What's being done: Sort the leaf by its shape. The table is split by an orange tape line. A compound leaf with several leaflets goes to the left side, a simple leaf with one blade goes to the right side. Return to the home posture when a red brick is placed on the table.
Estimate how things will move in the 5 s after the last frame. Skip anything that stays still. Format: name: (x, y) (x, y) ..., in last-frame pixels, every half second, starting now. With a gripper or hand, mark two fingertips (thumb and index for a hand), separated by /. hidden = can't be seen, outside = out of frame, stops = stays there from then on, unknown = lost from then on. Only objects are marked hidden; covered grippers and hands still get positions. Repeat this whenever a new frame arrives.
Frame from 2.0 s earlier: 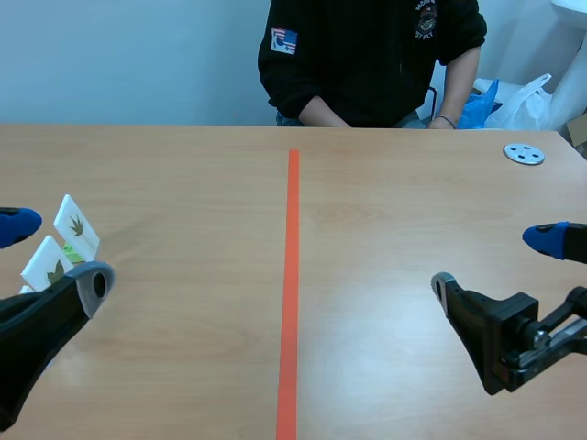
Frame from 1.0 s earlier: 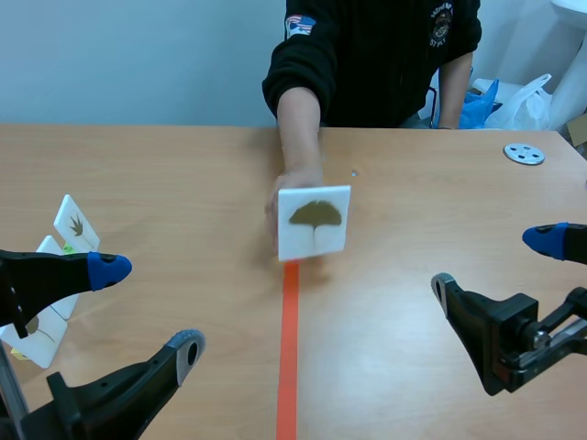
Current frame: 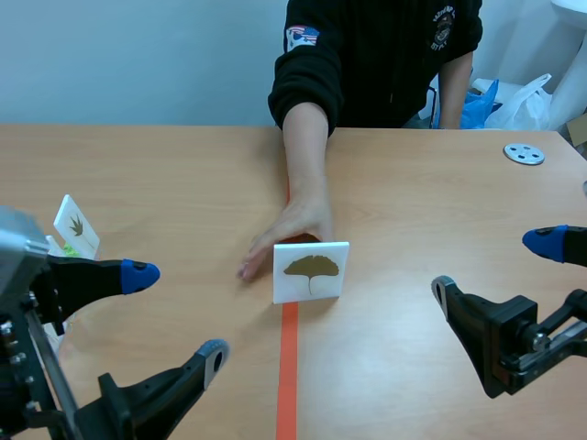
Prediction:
white card with ginkgo leaf: (311, 272) (311, 272) (311, 272) (311, 272) (311, 272) (311, 272) (311, 272) (307, 272) (287, 278) (243, 280) (199, 283)
hand on the left: (327, 265)/(240, 276) (340, 117)/(332, 122) (340, 126)/(331, 137) (347, 127)/(338, 138) stops
hand on the right: outside outside (469, 101)/(480, 107) (442, 133)/(449, 139) outside outside outside (436, 135)/(446, 142) (439, 133)/(450, 140) (462, 126)/(472, 134) (485, 120)/(495, 129)
robot's left gripper: (154, 278)/(215, 338) (173, 276)/(230, 321) (198, 270)/(253, 307) (219, 259)/(270, 297) (252, 249)/(301, 291) (272, 260)/(313, 300) (289, 252)/(322, 281) (302, 265)/(305, 268) (294, 270)/(295, 270) (241, 269)/(242, 269) (195, 285)/(196, 286)

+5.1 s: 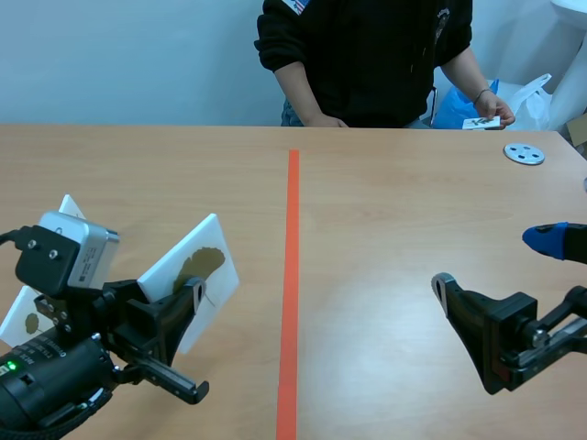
white card with ginkgo leaf: (190, 283) (100, 291) (61, 319) (61, 334) (62, 339) (70, 337) stops
white card with lobed leaf: (482, 123) (416, 129) (395, 130) (392, 130) (387, 129) (386, 129) (378, 96) (300, 225) (294, 275) (293, 281) (293, 281)
hand on the left: (350, 127)/(340, 138) (366, 126)/(359, 134) (374, 130)/(367, 137) outside outside outside (382, 109)/(385, 119) (305, 240)/(276, 256) (319, 279)/(261, 287) (321, 167)/(290, 166) (331, 130)/(315, 140)
hand on the right: (490, 118)/(499, 127) (423, 125)/(431, 129) (400, 125)/(408, 131) (396, 124)/(402, 130) (391, 122)/(395, 129) (390, 123)/(395, 130) (434, 131)/(442, 140) outside outside outside outside
robot's left gripper: (190, 281)/(190, 281) (92, 285)/(93, 285) (61, 317)/(62, 317) (62, 335)/(62, 335) (59, 336)/(66, 334) (48, 329)/(74, 324) (33, 278)/(62, 274) (49, 188)/(135, 223) (107, 241)/(183, 290) stops
robot's right gripper: (453, 281)/(538, 240) (452, 281)/(538, 240) (452, 280)/(538, 239) (452, 280)/(538, 239) (452, 280)/(538, 239) (452, 280)/(538, 239) (452, 280)/(538, 239) (452, 279)/(538, 239) (452, 279)/(538, 239) (453, 285)/(538, 242) (411, 290)/(481, 243)

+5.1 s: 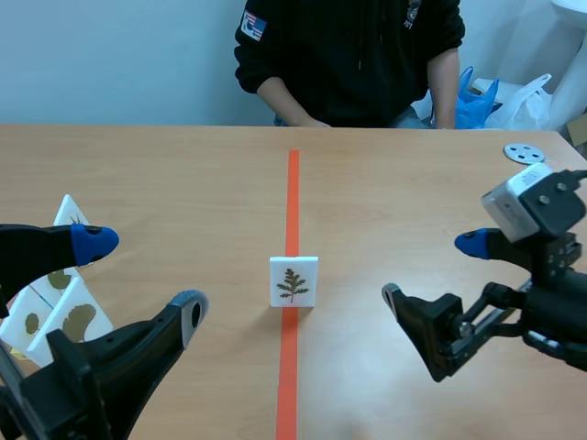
white card with lobed leaf: (293, 281) (293, 281) (293, 281) (290, 284) (295, 265) (352, 200) (517, 181) (525, 204) (532, 226) (533, 232) (532, 235)
hand on the left: (333, 128)/(319, 141) (333, 128)/(319, 141) (333, 128)/(320, 141) (338, 128)/(324, 140) (347, 127)/(334, 138) (352, 127)/(340, 137) (354, 127)/(342, 138) outside outside outside outside
hand on the right: outside outside outside (491, 120)/(498, 125) (475, 132)/(485, 138) outside outside outside (471, 133)/(484, 141) (451, 130)/(466, 138) (427, 126)/(443, 135)
robot's right gripper: (396, 290)/(463, 246) (330, 303)/(382, 253) (277, 312)/(325, 262) (287, 299)/(308, 277) (297, 289)/(300, 286) (368, 208)/(372, 205) (529, 190)/(534, 190) (549, 207)/(555, 207) (543, 231)/(547, 231) (532, 227)/(557, 228) (565, 142)/outside

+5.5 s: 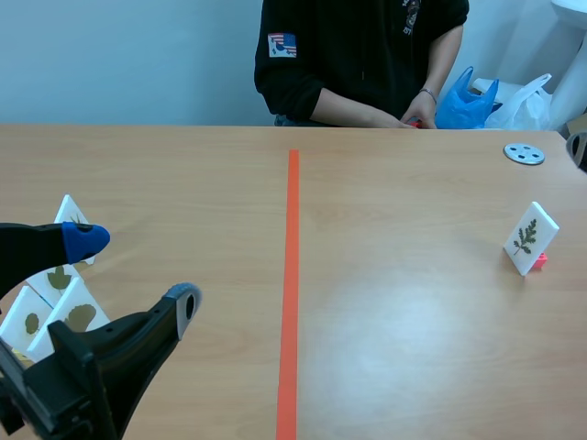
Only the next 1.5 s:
red and green brick flower: (414, 131) (370, 139) (300, 208) (292, 259)
hand on the left: (415, 127)/(407, 135) (391, 139)/(346, 141) (341, 222)/(249, 198) (332, 278)/(251, 252)
hand on the right: (403, 122)/(420, 131) (427, 124)/(443, 137) (427, 137)/(437, 145) outside
robot's right gripper: (584, 144)/outside (519, 240)/outside (513, 258)/outside (513, 258)/outside

